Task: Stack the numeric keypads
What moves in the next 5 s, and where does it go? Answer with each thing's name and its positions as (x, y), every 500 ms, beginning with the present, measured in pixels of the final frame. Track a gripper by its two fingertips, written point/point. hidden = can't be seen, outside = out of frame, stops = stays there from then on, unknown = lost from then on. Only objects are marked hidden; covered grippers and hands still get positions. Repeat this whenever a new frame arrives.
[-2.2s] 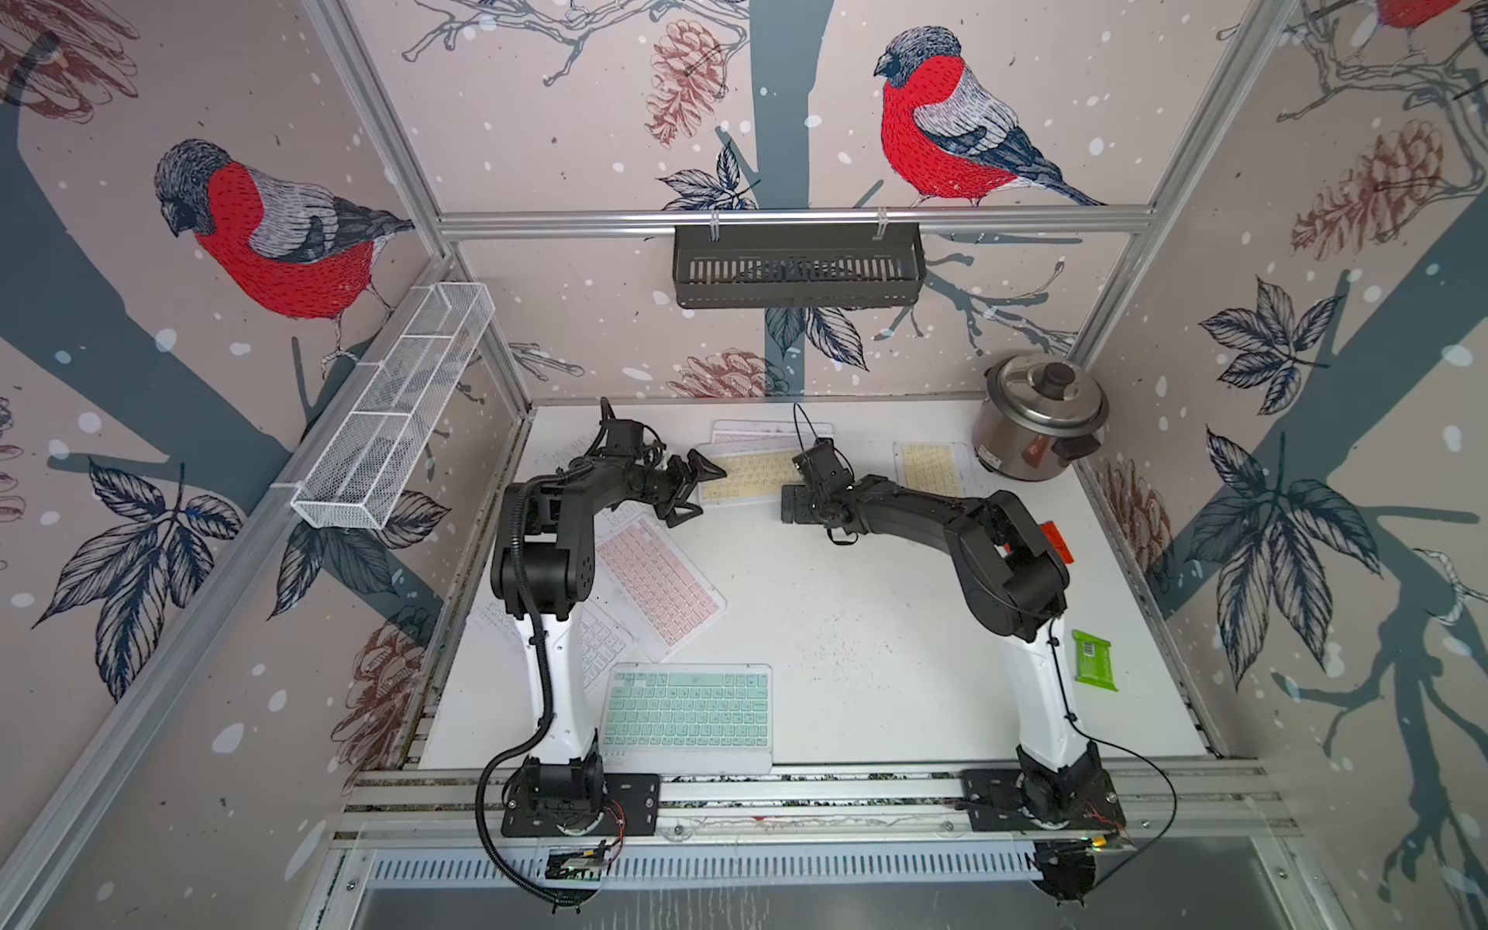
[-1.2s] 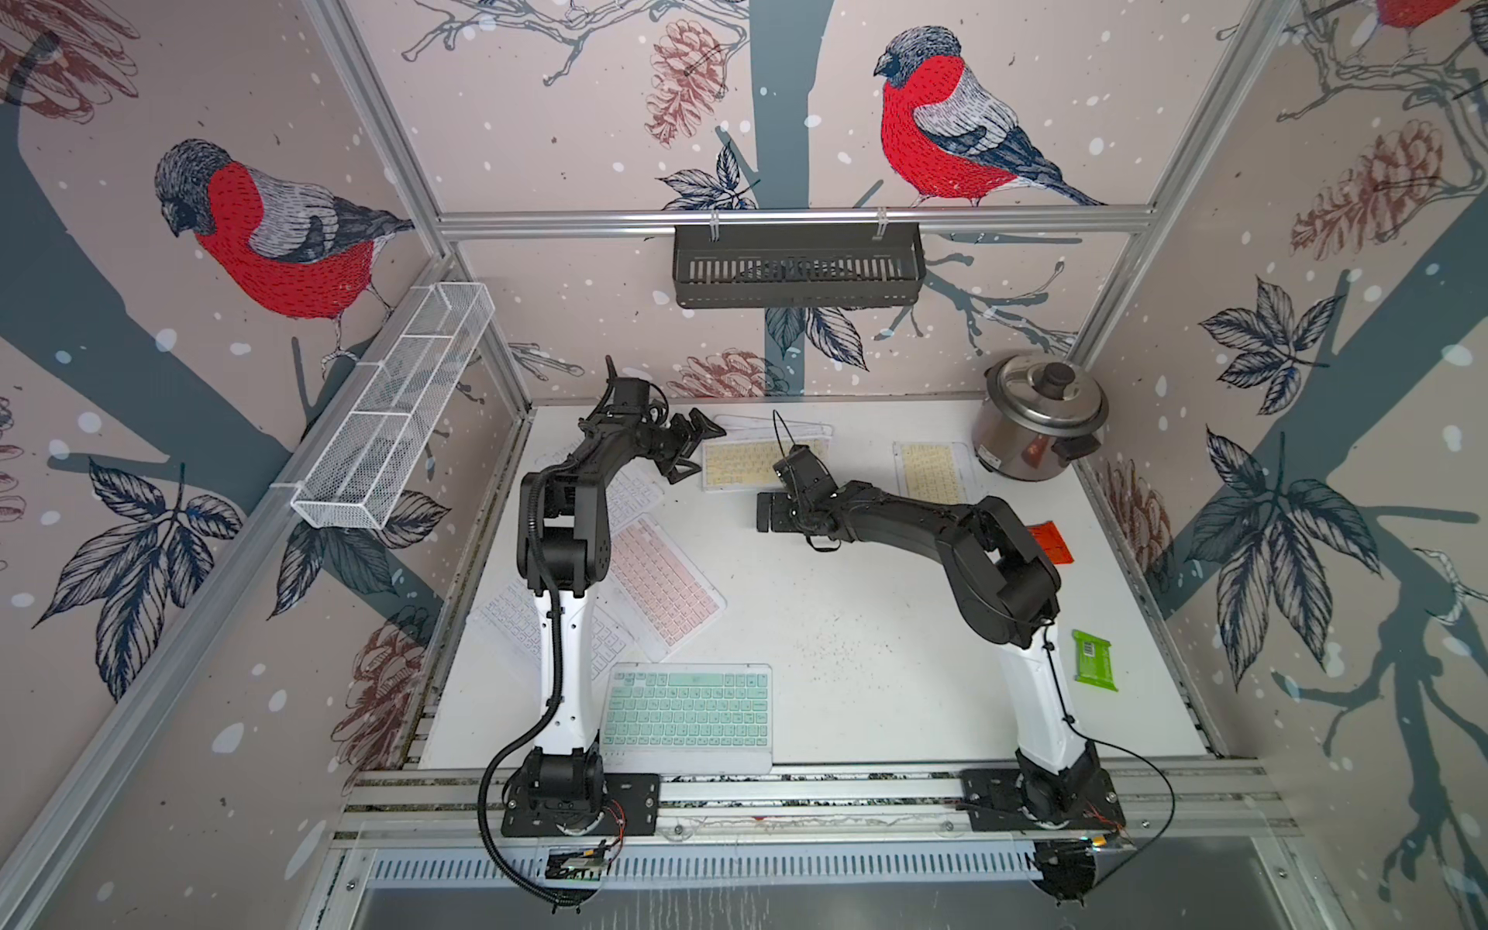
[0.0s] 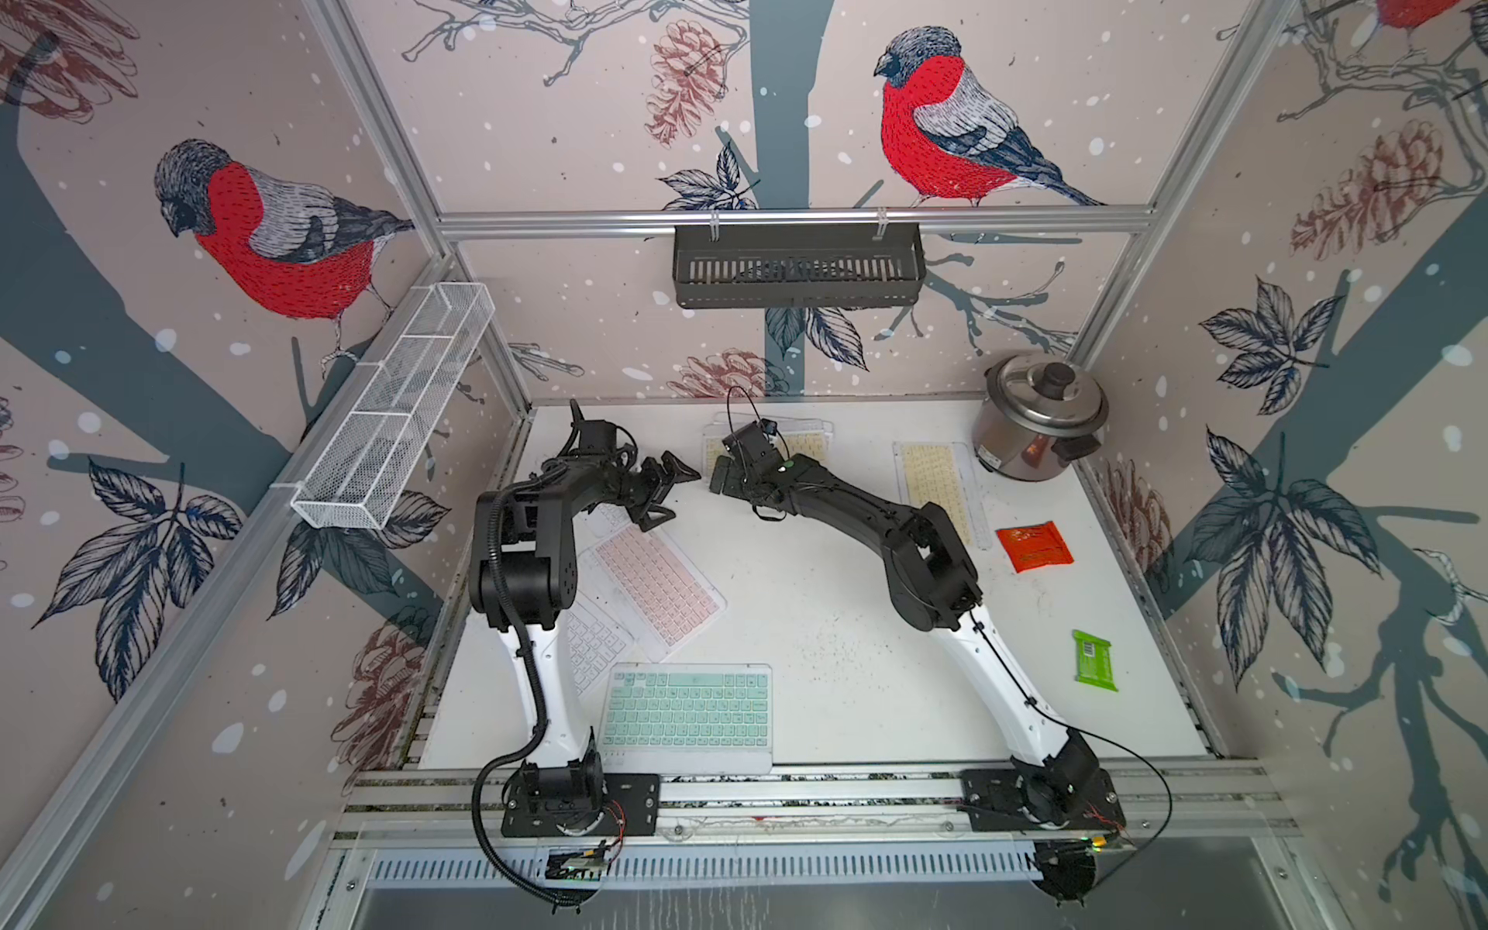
yellow keyboard: (767, 451) (767, 451) (767, 450) (767, 449) (767, 449) (767, 449) (767, 449) (769, 453) (774, 467) (786, 479) (786, 479)
white keyboard: (770, 451) (770, 451) (770, 451) (770, 451) (770, 451) (770, 453) (770, 455) (772, 459) (778, 469) (788, 479) (788, 479)
robot's left gripper: (675, 511)/(698, 475) (693, 505)/(711, 467) (716, 486)/(732, 448) (716, 475)/(732, 436) (705, 474)/(723, 436) (698, 444)/(722, 416) (712, 437)/(732, 411) (712, 441)/(732, 417) (722, 458)/(743, 433) (729, 481)/(750, 455) (688, 489)/(715, 459)
robot's right gripper: (719, 477)/(765, 490) (726, 499)/(771, 511) (793, 514)/(836, 532) (793, 511)/(835, 530) (813, 505)/(855, 523) (817, 464)/(852, 484) (808, 423)/(836, 441) (804, 407)/(830, 422) (803, 420)/(829, 435) (810, 425)/(838, 439) (838, 420)/(870, 436)

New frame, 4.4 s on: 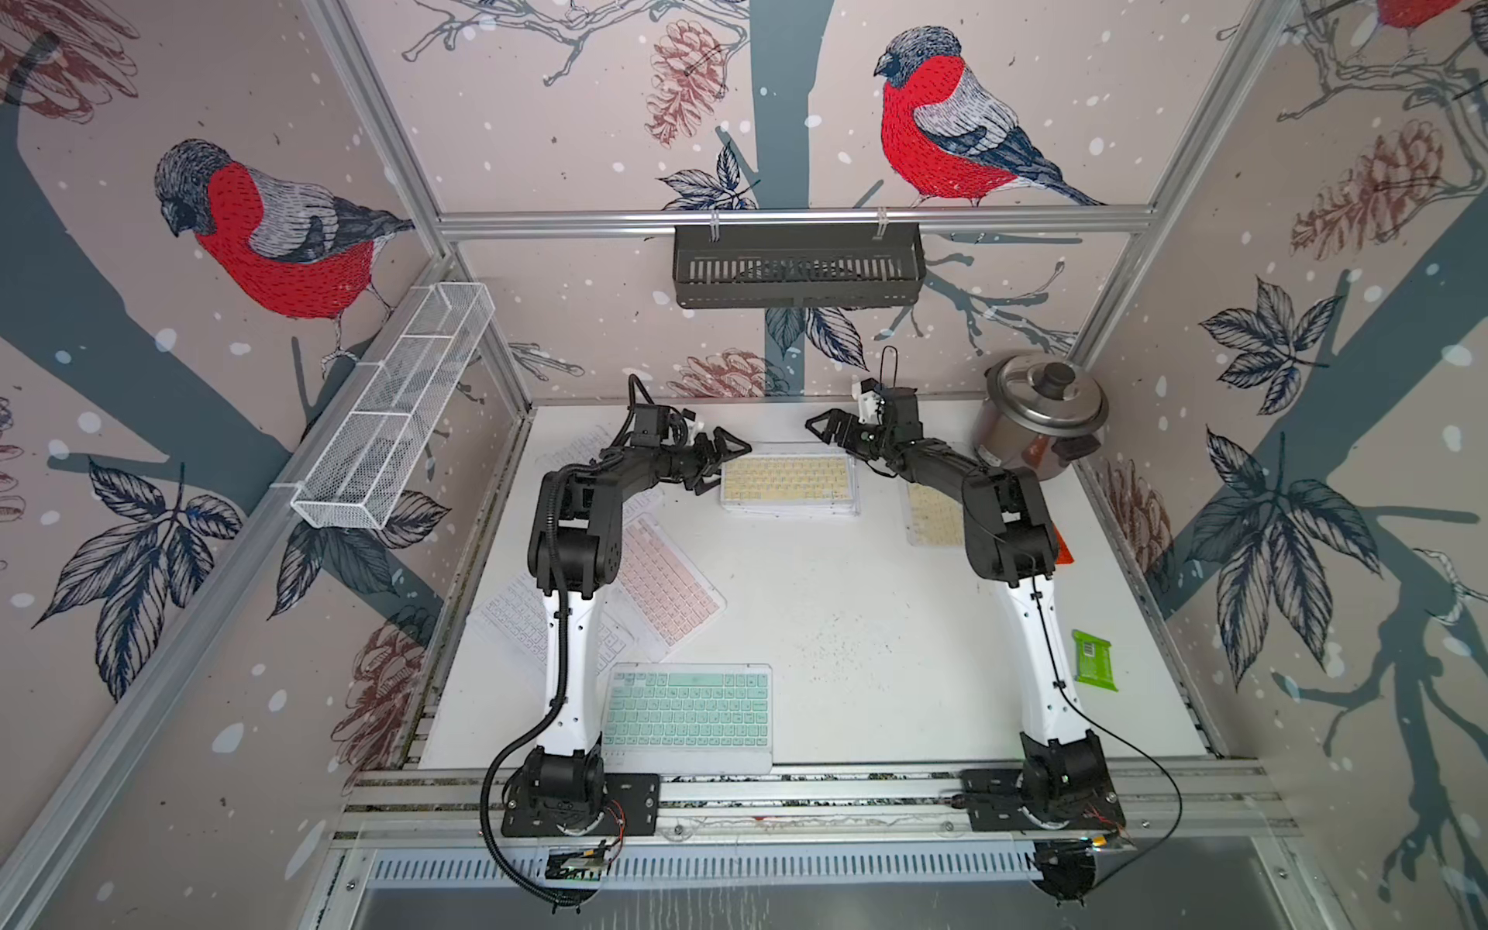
pink keyboard: (656, 584) (656, 584) (656, 584) (656, 584) (656, 584) (677, 581) (686, 577) (688, 577) stops
robot's left gripper: (729, 481)/(750, 454) (696, 487)/(722, 456) (665, 552)/(704, 523) (641, 600)/(675, 562) (588, 575)/(616, 533) (622, 548)/(651, 511) (639, 537)/(670, 503) (650, 528)/(683, 498) (633, 541)/(667, 510) (633, 543)/(667, 513) (651, 539)/(685, 512)
robot's right gripper: (808, 426)/(835, 440) (841, 416)/(872, 433) (811, 510)/(856, 512) (748, 615)/(794, 585) (719, 606)/(765, 576) (746, 594)/(791, 574) (761, 567)/(806, 559) (767, 531)/(816, 529) (759, 524)/(810, 525) stops

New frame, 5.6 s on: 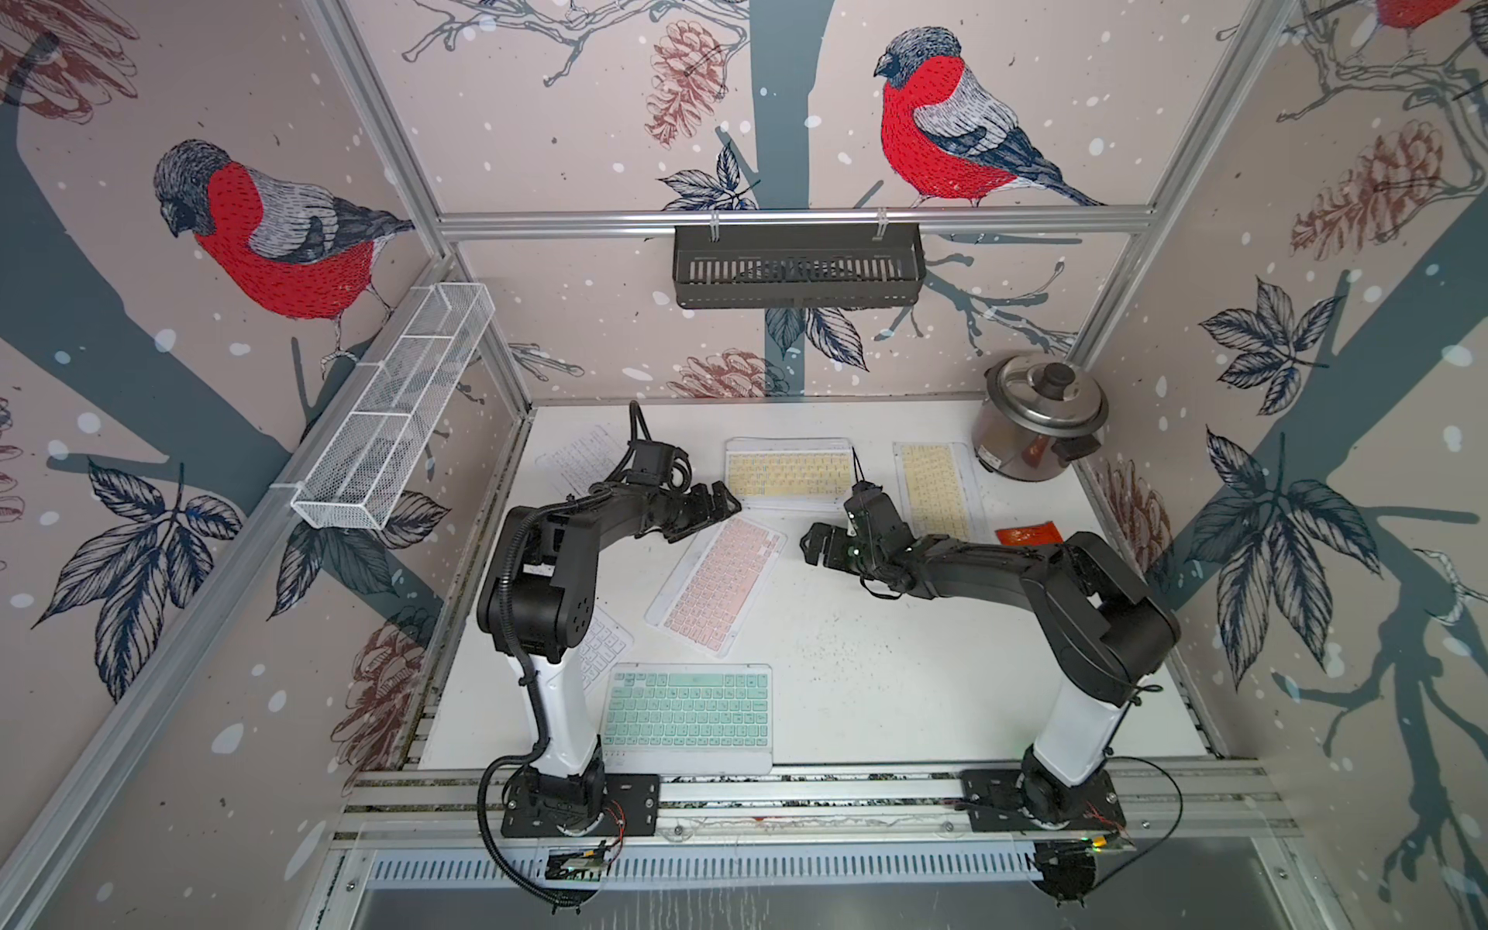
pink keyboard: (716, 581) (742, 587) (764, 586) (786, 584) (797, 581) (795, 577) (793, 577) (791, 573) (789, 568) (788, 553) (788, 544)
robot's left gripper: (702, 536)/(740, 518) (755, 551)/(792, 536) (673, 602)/(715, 574) (717, 588)/(751, 556) (725, 551)/(759, 521) (722, 551)/(753, 523) stops
robot's right gripper: (804, 542)/(850, 554) (816, 538)/(858, 552) (809, 550)/(848, 559) (823, 555)/(857, 566) (831, 530)/(864, 547) (831, 529)/(864, 542) (834, 537)/(862, 548) (833, 539)/(861, 554) (831, 518)/(857, 535) (823, 486)/(847, 502) (809, 464)/(832, 478)

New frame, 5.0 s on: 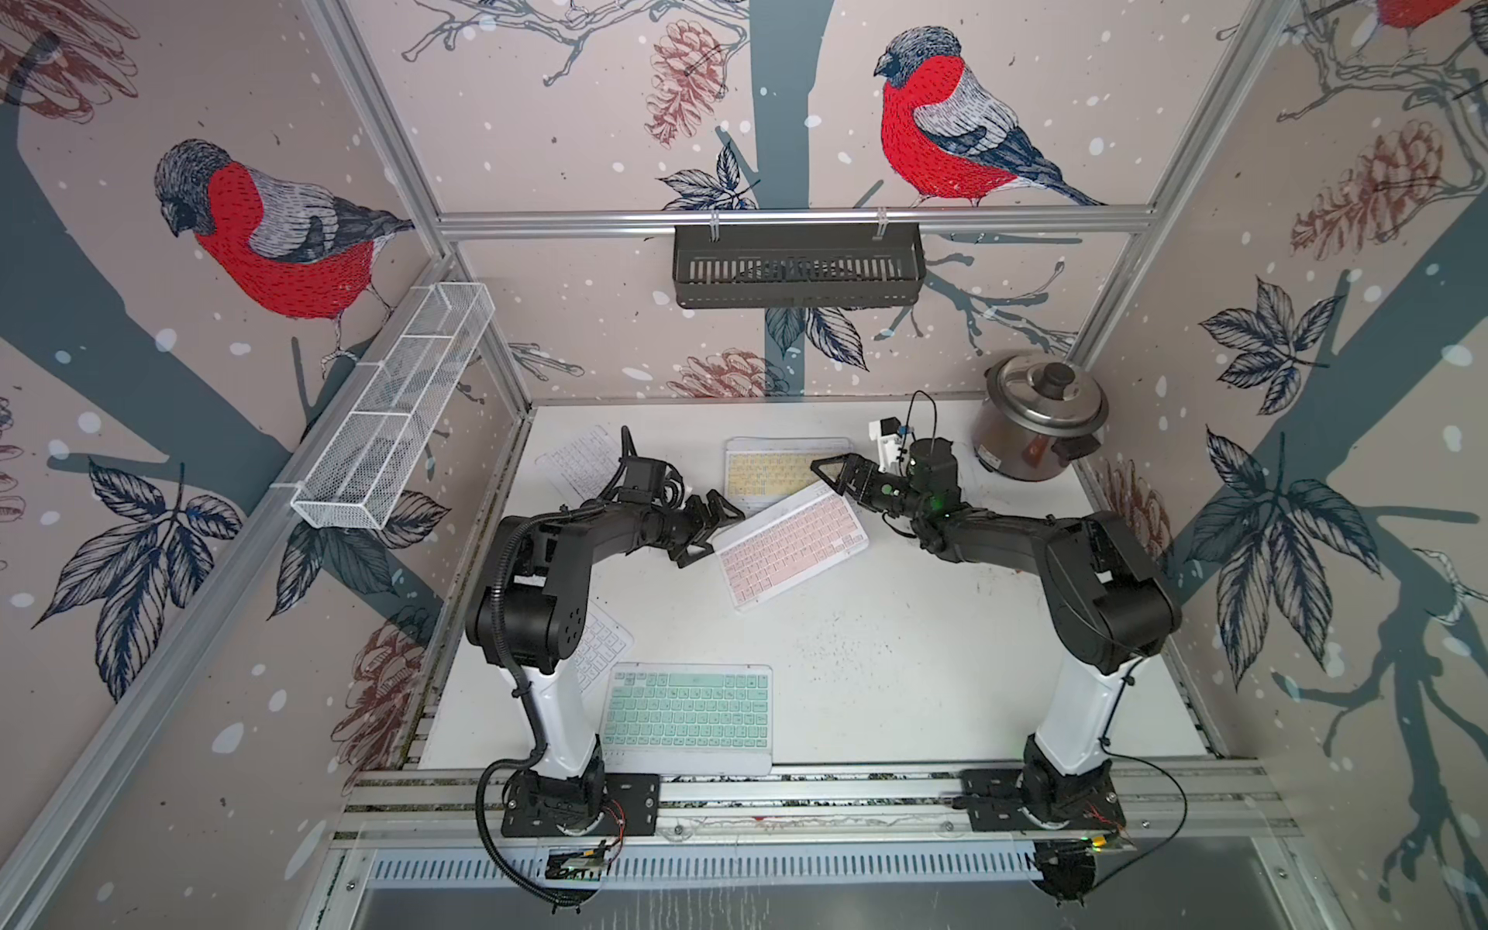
pink keyboard: (788, 544) (786, 537) (788, 542) (788, 559) (788, 577) (785, 580) (782, 583) (780, 591) (776, 601) (775, 601) (780, 565)
robot's right gripper: (810, 466)/(833, 479) (809, 449)/(823, 468) (820, 449)/(817, 482) (815, 465)/(815, 506) (807, 484)/(812, 528) (801, 498)/(812, 546) (803, 506)/(818, 558) (799, 517)/(816, 569) (797, 523)/(812, 569) (808, 551)/(817, 570) (826, 541)/(828, 543)

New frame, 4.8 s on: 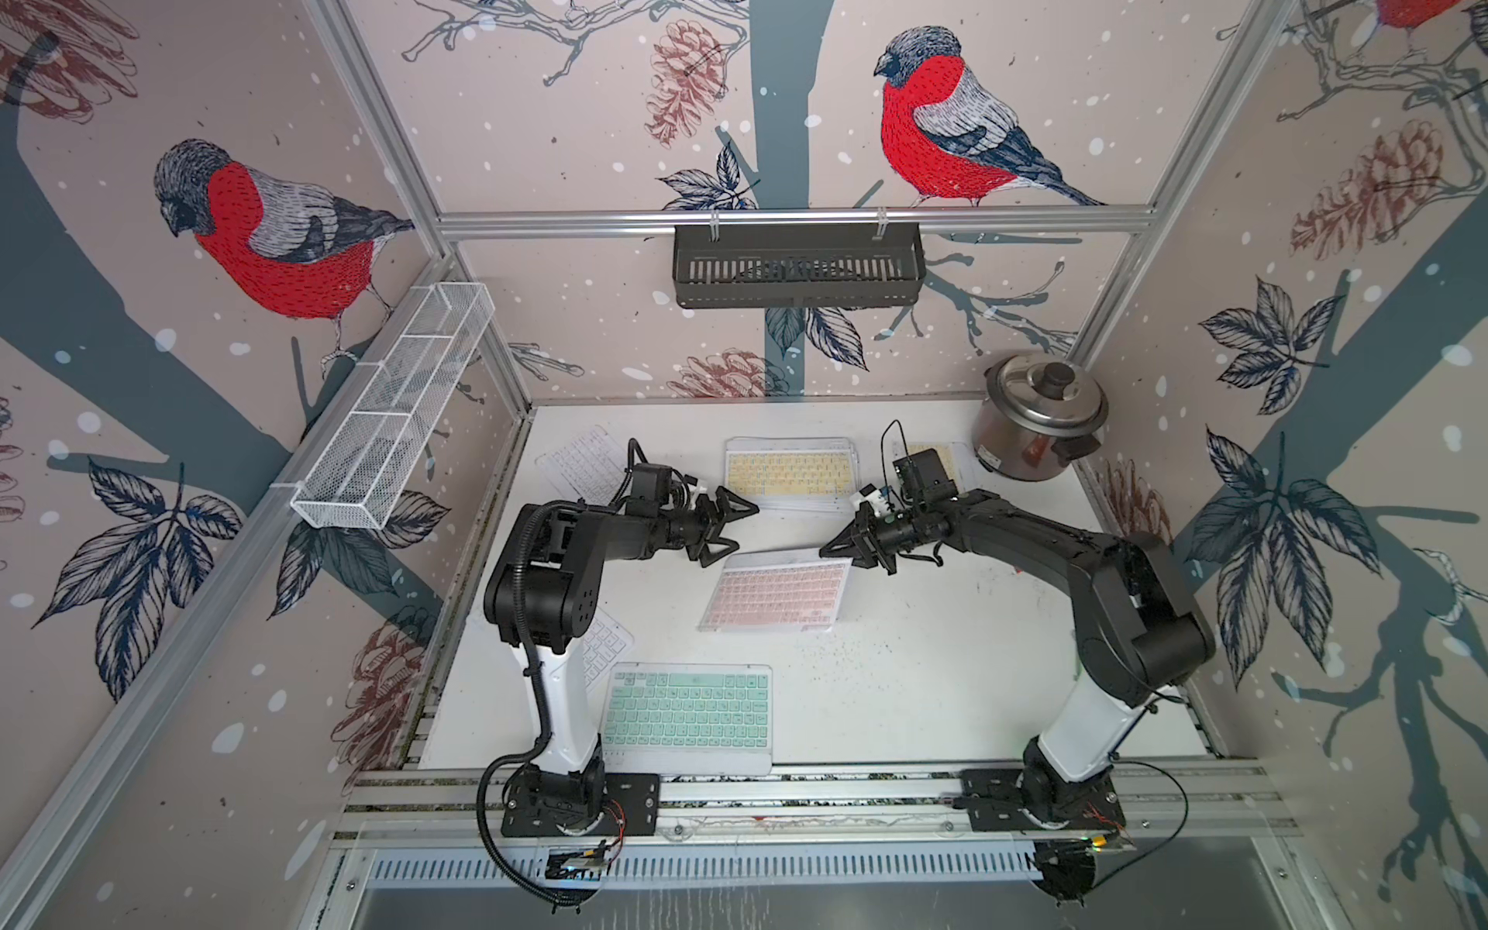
pink keyboard: (779, 591) (781, 528) (793, 472) (790, 472) (794, 476) (800, 493) stops
robot's left gripper: (737, 546)/(756, 512) (697, 484)/(724, 452) (696, 457)/(724, 428) (698, 461)/(727, 433) (714, 474)/(744, 448) (713, 482)/(743, 455) (696, 494)/(728, 465) (721, 551)/(750, 520) (736, 540)/(762, 509) (740, 535)/(764, 507) (746, 526)/(747, 524)
robot's right gripper: (822, 552)/(824, 555) (822, 489)/(824, 490) (832, 438)/(834, 438) (829, 439)/(829, 440) (833, 440)/(835, 442) (828, 423)/(832, 427) (844, 410)/(864, 421) (862, 486)/(888, 496) (864, 505)/(879, 513) (864, 507)/(872, 513) (862, 511)/(867, 516)

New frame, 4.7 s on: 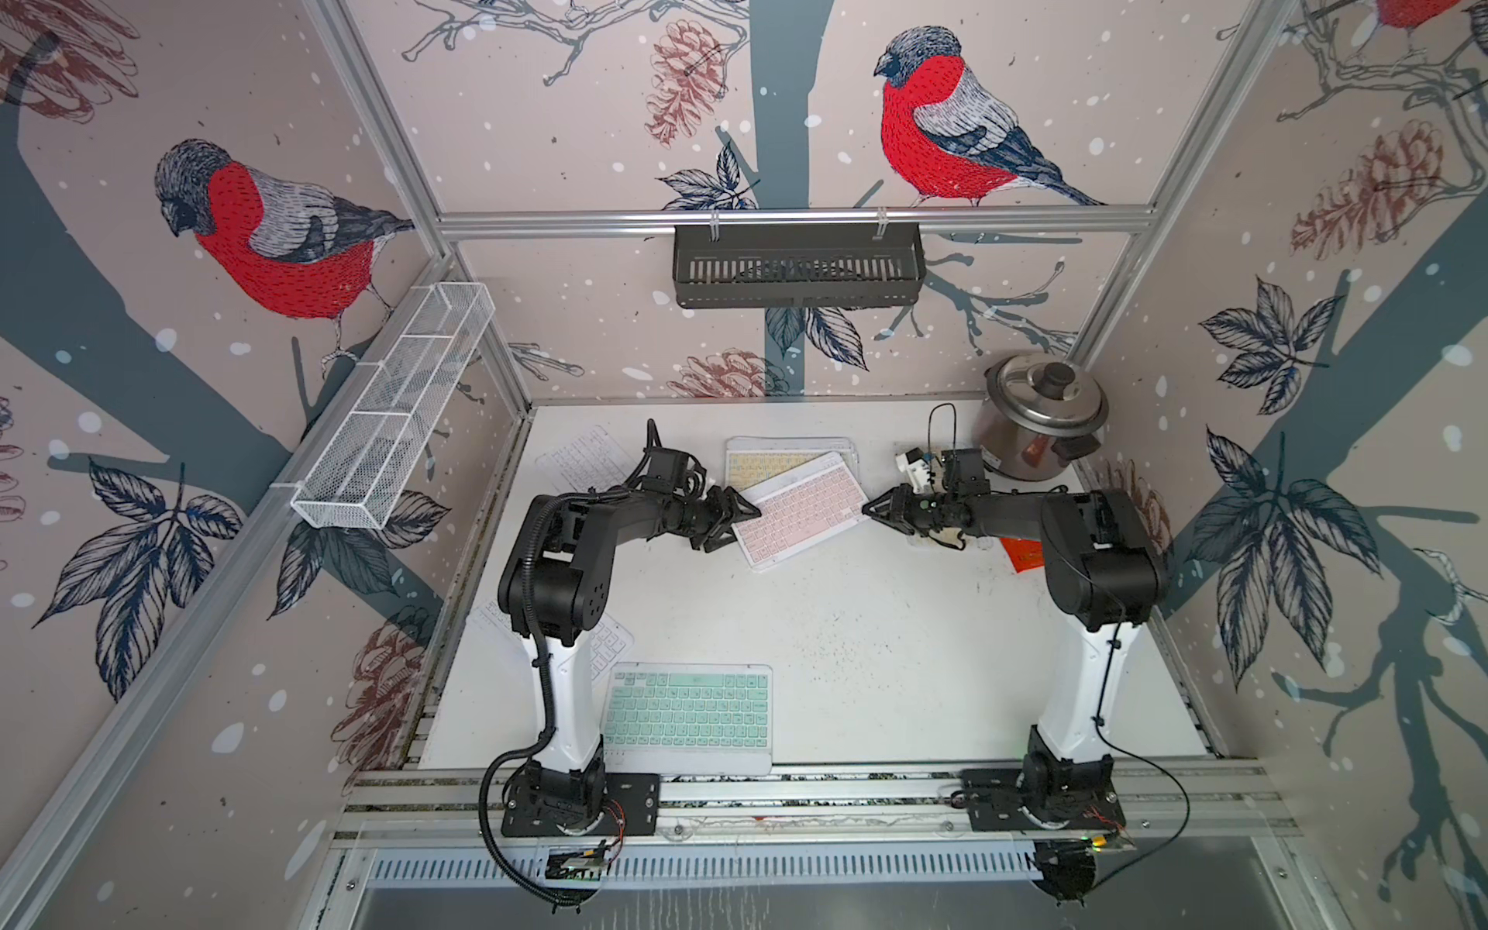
pink keyboard: (802, 509) (797, 492) (792, 474) stops
robot's left gripper: (741, 534)/(759, 513) (746, 516)/(748, 514) (731, 460)/(732, 459) (734, 457)/(736, 456) (711, 465)/(728, 455) (695, 459)/(728, 442) (723, 461)/(758, 445) (718, 447)/(756, 433) (643, 487)/(693, 473) (634, 598)/(675, 563) (633, 602)/(664, 561)
robot's right gripper: (863, 509)/(870, 514) (864, 512)/(869, 517) (864, 482)/(871, 490) (864, 479)/(873, 490) (843, 470)/(856, 481) (851, 462)/(877, 479) (837, 465)/(871, 482) (839, 469)/(874, 486) (836, 499)/(878, 509) (756, 625)/(797, 588) (712, 676)/(748, 626)

